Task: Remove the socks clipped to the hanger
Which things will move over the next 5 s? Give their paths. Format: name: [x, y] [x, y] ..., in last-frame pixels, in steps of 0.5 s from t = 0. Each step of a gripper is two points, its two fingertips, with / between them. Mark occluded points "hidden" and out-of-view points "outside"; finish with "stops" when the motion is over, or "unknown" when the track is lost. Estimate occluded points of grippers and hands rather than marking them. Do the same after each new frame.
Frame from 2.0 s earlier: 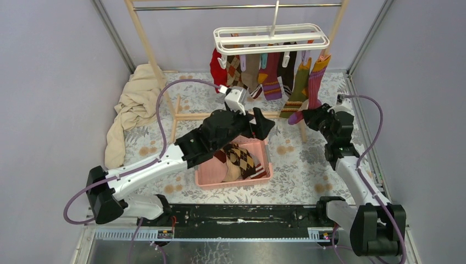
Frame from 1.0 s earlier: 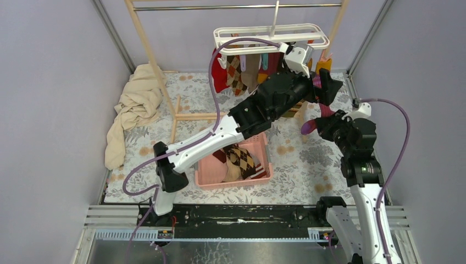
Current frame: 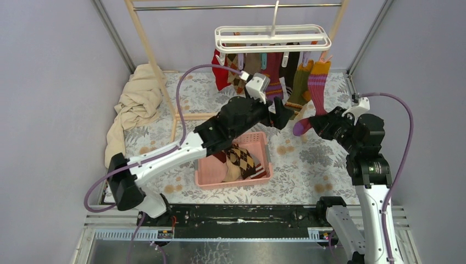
purple striped sock with orange cuff: [316, 97] [310, 96] [308, 96] [309, 101] [296, 95] [295, 96] [308, 104] [316, 110] [315, 112] stops
robot's left gripper: [273, 102]/[292, 110] [265, 114]/[283, 122] [275, 118]/[292, 127] [270, 109]/[288, 119] [250, 107]/[269, 115] [255, 101]/[274, 110] [274, 92]/[293, 102] [306, 80]/[327, 88] [310, 73]/[332, 80] [310, 71]/[332, 78] [310, 63]/[328, 69]
robot's right gripper: [310, 118]/[311, 118] [300, 116]/[301, 116] [295, 120]/[296, 120] [297, 125]/[298, 126] [275, 108]/[276, 108] [275, 115]/[276, 115] [296, 127]/[297, 127] [306, 133]/[307, 134] [307, 140]/[308, 140] stops

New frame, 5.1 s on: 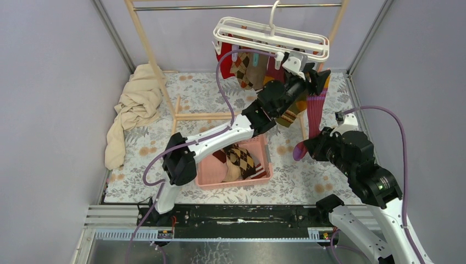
purple striped sock with orange cuff: [314, 116] [307, 134] [301, 152] [282, 155] [261, 153] [241, 152] [236, 157] [230, 162] [226, 165] stops
olive green striped sock: [295, 99] [294, 100] [293, 100] [293, 95] [294, 89] [295, 83] [297, 85] [300, 86] [299, 87] [294, 88] [299, 87]
robot's left gripper: [310, 62]/[324, 67] [313, 63]/[320, 66] [307, 67]/[320, 72] [292, 76]/[311, 86] [248, 83]/[269, 92] [224, 105]/[245, 110] [212, 109]/[234, 113] [211, 112]/[233, 115] [215, 113]/[236, 117] [220, 115]/[241, 120] [223, 117]/[244, 122]
robot's right gripper: [305, 141]/[306, 141] [304, 143]/[305, 143] [301, 143]/[302, 143] [290, 140]/[291, 140] [270, 131]/[271, 131] [235, 147]/[235, 147] [217, 168]/[222, 165] [217, 162]/[230, 154] [270, 118]/[284, 118] [289, 105]/[300, 109] [288, 97]/[299, 99]

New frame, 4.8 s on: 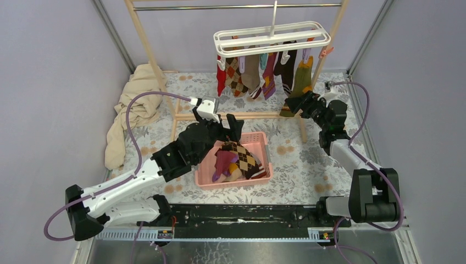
olive green striped sock: [299, 88] [298, 86] [297, 87] [296, 90] [284, 96] [283, 91] [283, 92] [281, 93] [274, 90] [274, 90] [275, 94]
robot's left gripper: [222, 116]/[243, 121] [225, 118]/[246, 123] [226, 118]/[247, 123] [230, 119]/[250, 124] [247, 118]/[266, 125] [259, 110]/[278, 119] [264, 110]/[284, 120] [267, 106]/[278, 111] [269, 104]/[273, 105] [263, 95]/[266, 96] [266, 105]/[268, 106]
robot's right gripper: [287, 99]/[297, 101] [293, 96]/[305, 99] [299, 92]/[307, 94] [297, 93]/[297, 93] [279, 102]/[279, 102] [278, 101]/[278, 102] [277, 103]/[277, 103] [275, 103]/[276, 103] [273, 100]/[276, 102] [287, 86]/[295, 88] [308, 75]/[311, 77]

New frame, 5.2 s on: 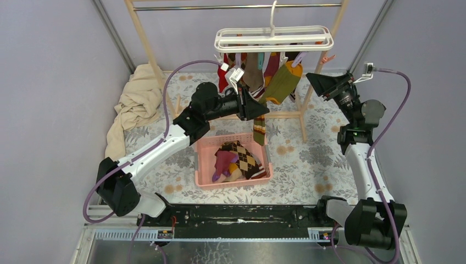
olive green striped sock: [275, 96] [275, 98] [275, 99] [275, 99] [276, 100] [273, 109] [265, 125] [252, 137] [240, 150] [237, 162] [237, 162]
robot's left gripper: [266, 107]/[269, 108] [268, 108]/[270, 109] [269, 109]/[271, 111] [270, 111]/[271, 112] [270, 112]/[271, 113] [270, 113]/[272, 114] [270, 113]/[272, 114] [257, 125]/[260, 127] [240, 142]/[246, 144] [218, 151]/[228, 151] [204, 147]/[222, 145]
robot's right gripper: [308, 73]/[312, 73] [305, 62]/[308, 62] [295, 59]/[300, 59] [297, 59]/[300, 59] [302, 56]/[305, 56] [303, 55]/[304, 55] [302, 56]/[302, 56] [298, 63]/[301, 64] [295, 91]/[300, 91] [288, 112]/[294, 113] [260, 139]/[268, 139]

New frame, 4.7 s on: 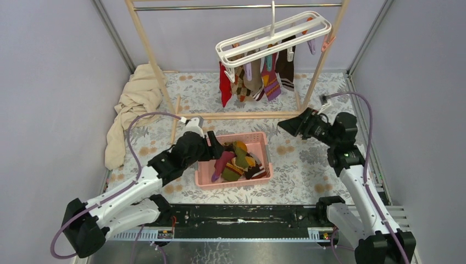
olive green striped sock: [237, 162] [237, 162] [234, 162] [235, 161] [243, 160] [245, 160] [245, 160] [247, 157] stops
robot's left gripper: [211, 149]/[225, 148] [200, 147]/[218, 145] [194, 144]/[213, 141] [192, 144]/[210, 140] [193, 144]/[211, 141] [194, 150]/[212, 146] [197, 152]/[208, 150] [197, 142]/[208, 139] [197, 132]/[213, 128] [194, 130]/[211, 126] [194, 130]/[210, 127]
robot's right gripper: [279, 123]/[285, 124] [247, 154]/[256, 151] [236, 169]/[247, 165] [233, 166]/[245, 163] [250, 157]/[264, 155] [246, 154]/[259, 150] [246, 153]/[260, 148] [251, 148]/[265, 144] [257, 126]/[273, 123] [261, 72]/[281, 69] [260, 45]/[282, 42]

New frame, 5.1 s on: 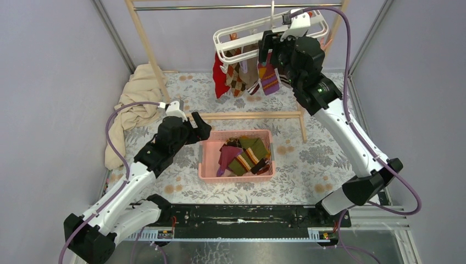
white clip hanger: [271, 36] [262, 36] [253, 36] [264, 36] [260, 41] [261, 41] stops
robot's left gripper: [194, 130]/[210, 126] [194, 128]/[211, 124] [194, 127]/[211, 124] [195, 123]/[212, 120] [208, 113]/[224, 111] [233, 100]/[250, 99] [236, 83]/[256, 81] [219, 74]/[238, 70] [209, 71]/[228, 65] [203, 69]/[222, 63] [201, 67]/[219, 60]
robot's right gripper: [260, 42]/[281, 38] [250, 37]/[269, 34] [233, 38]/[251, 34] [220, 46]/[239, 40] [279, 61]/[300, 57] [299, 80]/[318, 81] [325, 65]/[339, 70] [317, 52]/[328, 54] [315, 45]/[326, 47] [309, 46]/[319, 45] [304, 46]/[309, 45]

